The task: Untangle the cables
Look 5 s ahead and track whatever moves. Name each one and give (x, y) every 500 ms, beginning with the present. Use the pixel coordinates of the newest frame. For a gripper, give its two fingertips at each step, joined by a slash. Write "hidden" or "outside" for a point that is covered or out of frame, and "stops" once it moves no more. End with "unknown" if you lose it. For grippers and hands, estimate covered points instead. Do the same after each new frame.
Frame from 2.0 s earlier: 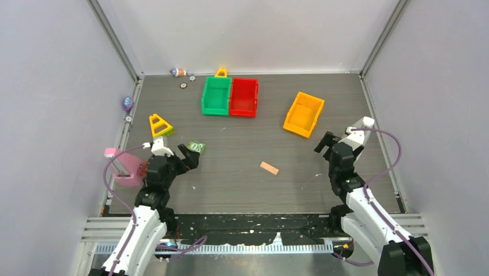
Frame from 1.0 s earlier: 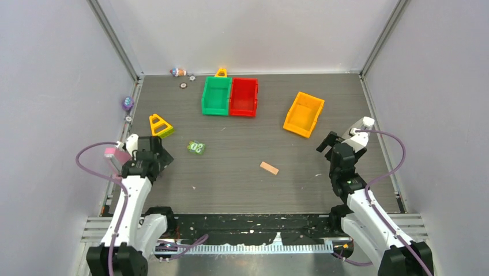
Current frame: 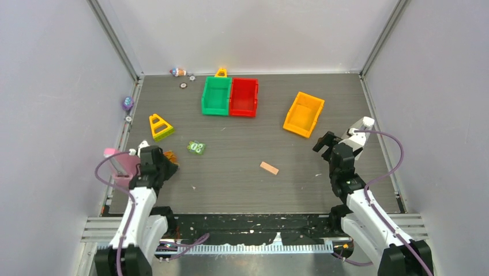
yellow cable: (170, 159) (217, 164) (247, 158) (253, 159) (253, 160) (251, 158) (250, 151) (249, 145) (254, 147) (257, 149) (257, 151)
orange cable: (170, 159) (217, 164) (247, 158) (253, 159) (253, 160) (252, 158) (257, 151) (262, 144) (264, 147) (260, 148) (259, 150)
yellow cable: (170, 159) (218, 164) (249, 158) (254, 159) (253, 160) (251, 158) (248, 152) (246, 148) (249, 151) stops
purple cable: (170, 159) (216, 163) (245, 157) (252, 159) (252, 159) (248, 156) (243, 150) (238, 145) (234, 145) (237, 145) (240, 145)
orange cable: (170, 159) (217, 164) (247, 158) (252, 159) (252, 160) (249, 159) (246, 152) (242, 147) (236, 148) (238, 148) (242, 148)
robot's left gripper: (175, 166)/(175, 166) (218, 166)/(218, 166) (244, 158)/(246, 161) (237, 155)/(248, 161) (239, 155)/(250, 159) (237, 156)/(238, 156) (211, 149)/(212, 149) (187, 147)/(188, 147) (198, 146)/(213, 146) (218, 148)/(235, 155) (232, 151)/(245, 162)
robot's right gripper: (320, 139)/(340, 149) (306, 137)/(325, 143) (267, 148)/(280, 143) (259, 150)/(268, 145) (254, 155)/(259, 152) (262, 149)/(263, 149) (293, 141)/(294, 141) (321, 143)/(322, 143) (297, 140)/(298, 140) (282, 141)/(283, 140) (271, 144)/(271, 144)

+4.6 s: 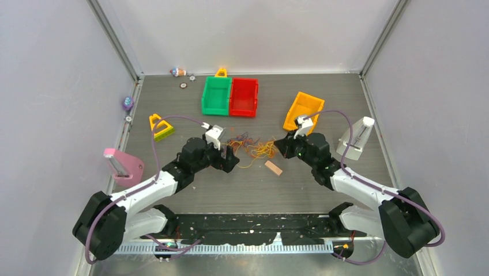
yellow cable: (257, 149) (257, 151) (258, 153) (256, 153) (254, 149) (239, 132) (199, 115) (191, 118) (195, 124) (208, 97) (212, 91)
orange cable: (258, 149) (259, 151) (259, 153) (258, 153) (256, 150) (260, 146) (268, 149) (268, 152) stops
yellow cable: (251, 152) (253, 153) (254, 154) (253, 154) (251, 152) (243, 152) (238, 152) stops
purple cable: (238, 144) (240, 145) (242, 146) (241, 146) (241, 144) (234, 147) (227, 150) stops
robot's left gripper: (223, 150)/(239, 159) (235, 152)/(248, 163) (248, 154)/(256, 166) (253, 157)/(254, 157) (250, 154)/(250, 155) (241, 131)/(242, 132) (186, 114)/(187, 114) (193, 120)/(194, 120) (199, 110)/(200, 110) (210, 71)/(211, 71) (216, 63)/(216, 63)
robot's right gripper: (275, 142)/(276, 142) (270, 144)/(271, 144) (268, 147)/(269, 146) (263, 149)/(276, 142) (256, 157)/(269, 148) (268, 142)/(268, 142) (295, 142)/(295, 142) (290, 147)/(292, 147) (282, 146)/(301, 145) (281, 145)/(299, 143) (279, 145)/(297, 142)

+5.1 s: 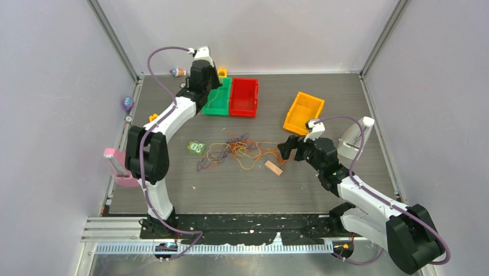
orange cable: (267, 154) (267, 154) (267, 154) (267, 154) (267, 154) (266, 153) (264, 158) (263, 164) (263, 165) (262, 163) (259, 161)
robot's left gripper: (216, 76)/(217, 76) (211, 92)/(227, 89) (191, 112)/(211, 107) (215, 142)/(230, 144) (232, 148)/(244, 155) (237, 146)/(248, 154) (242, 141)/(252, 150) (244, 141)/(255, 148) (248, 146)/(258, 154) (243, 151)/(254, 158) (245, 153)/(245, 153)
robot's right gripper: (279, 145)/(297, 142) (279, 145)/(297, 142) (276, 148)/(294, 145) (278, 146)/(290, 145) (285, 154)/(294, 154) (283, 151)/(284, 151) (265, 153)/(266, 153) (273, 158)/(283, 156) (264, 158)/(277, 155) (268, 155)/(269, 155) (264, 155)/(278, 152)

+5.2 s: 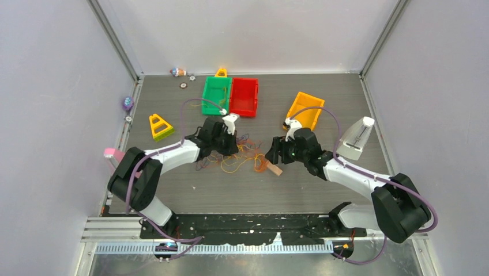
orange cable: (258, 161) (258, 161) (258, 161) (258, 161) (256, 161) (255, 162) (262, 150) (298, 143) (295, 140) (287, 142) (287, 138)
yellow cable: (234, 159) (234, 159) (234, 159) (234, 159) (234, 159) (234, 159) (232, 156) (228, 148) (231, 149) (229, 153) (233, 153)
robot's left gripper: (238, 150)/(238, 150) (240, 148)/(240, 148) (240, 148)/(240, 149) (237, 151)/(238, 151) (237, 150)/(238, 150) (237, 150)/(238, 150) (231, 149)/(231, 149) (204, 144)/(205, 144) (215, 142)/(224, 144) (252, 138)/(262, 150) (258, 157)/(258, 158)
robot's right gripper: (266, 156)/(278, 153) (262, 154)/(272, 152) (260, 145)/(265, 143) (263, 152)/(268, 151) (258, 154)/(263, 152) (256, 153)/(260, 151) (270, 144)/(270, 144) (326, 132)/(327, 132) (313, 128)/(314, 128) (299, 128)/(300, 128) (301, 124)/(302, 124)

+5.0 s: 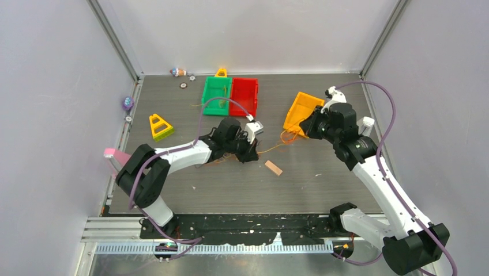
orange cable: (287, 138) (305, 140) (308, 132) (308, 131) (286, 149) (284, 149) (281, 148) (287, 146) hidden (308, 115) (306, 113)
yellow cable: (233, 153) (230, 146) (225, 145) (220, 147) stops
robot's left gripper: (258, 157)/(258, 157) (215, 143)/(216, 143) (199, 140)/(200, 140) (189, 142)/(189, 142) (199, 138)/(200, 138) (203, 137)/(204, 137) (204, 137)/(205, 137) (201, 137)/(202, 137) (191, 138)/(192, 138) (201, 136)/(202, 136) (204, 138)/(204, 137)
robot's right gripper: (301, 124)/(302, 124) (345, 127)/(345, 128) (363, 117)/(364, 117) (368, 113)/(368, 113) (310, 145)/(331, 153) (279, 148)/(300, 149) (268, 147)/(288, 148) (287, 146)/(288, 146) (335, 129)/(336, 129) (313, 110)/(314, 110) (304, 111)/(305, 111)

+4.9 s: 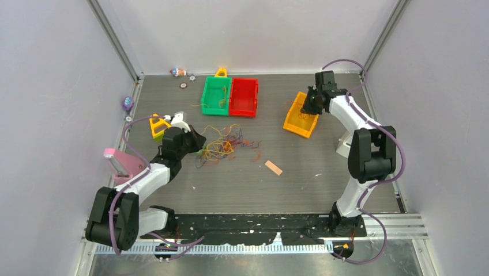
orange cable: (305, 114) (308, 110) (310, 107) (313, 106) (312, 108) (307, 110) (307, 113) stops
purple cable: (225, 146) (225, 146) (225, 146) (225, 146) (225, 146) (225, 146) (225, 146) (225, 146) (223, 149) (220, 154) (222, 158)
robot's left gripper: (204, 137)/(204, 137) (204, 138)/(205, 138) (204, 138)/(205, 138) (204, 138)/(205, 138) (205, 138)/(205, 138) (205, 138)/(205, 138) (205, 138)/(205, 138) (206, 138)/(207, 138) (216, 133)/(216, 133) (223, 110)/(224, 110) (233, 109)/(233, 109)
robot's right gripper: (302, 111)/(303, 111) (311, 110)/(312, 111) (307, 103)/(308, 104) (314, 102)/(315, 102) (320, 105)/(321, 105) (310, 104)/(310, 104) (305, 111)/(305, 110) (300, 110)/(313, 110) (265, 134)/(284, 130) (241, 134)/(256, 122) (225, 136)/(236, 119)

